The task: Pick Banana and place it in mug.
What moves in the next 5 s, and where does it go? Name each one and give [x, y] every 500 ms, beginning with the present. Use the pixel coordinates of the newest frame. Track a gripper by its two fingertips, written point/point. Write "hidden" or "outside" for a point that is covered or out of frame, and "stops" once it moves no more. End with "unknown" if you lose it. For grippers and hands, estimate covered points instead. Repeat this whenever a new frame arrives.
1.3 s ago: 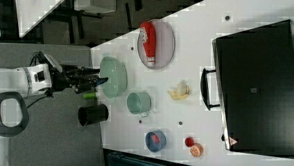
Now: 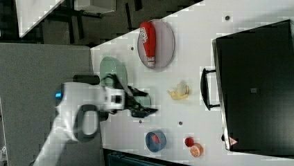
peeled yellow toy banana: [180, 91] [180, 91] [181, 91] [183, 91] [184, 89] [158, 93] [136, 100] [117, 107] [117, 109] [124, 108] [134, 107]
black two-finger robot gripper: [148, 94]/[158, 110] [159, 93]/[170, 107] [169, 92]/[179, 104] [177, 92]/[185, 100] [176, 91]/[181, 96] [149, 94]/[154, 101] [128, 101]/[133, 107] [110, 109]/[114, 114] [110, 109]/[114, 115] [118, 107]/[121, 115] [128, 103]/[131, 114]

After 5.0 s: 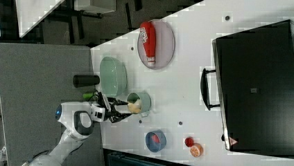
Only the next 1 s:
black two-finger robot gripper: [129, 103]/[132, 114] [121, 99]/[125, 113] [113, 94]/[118, 111]

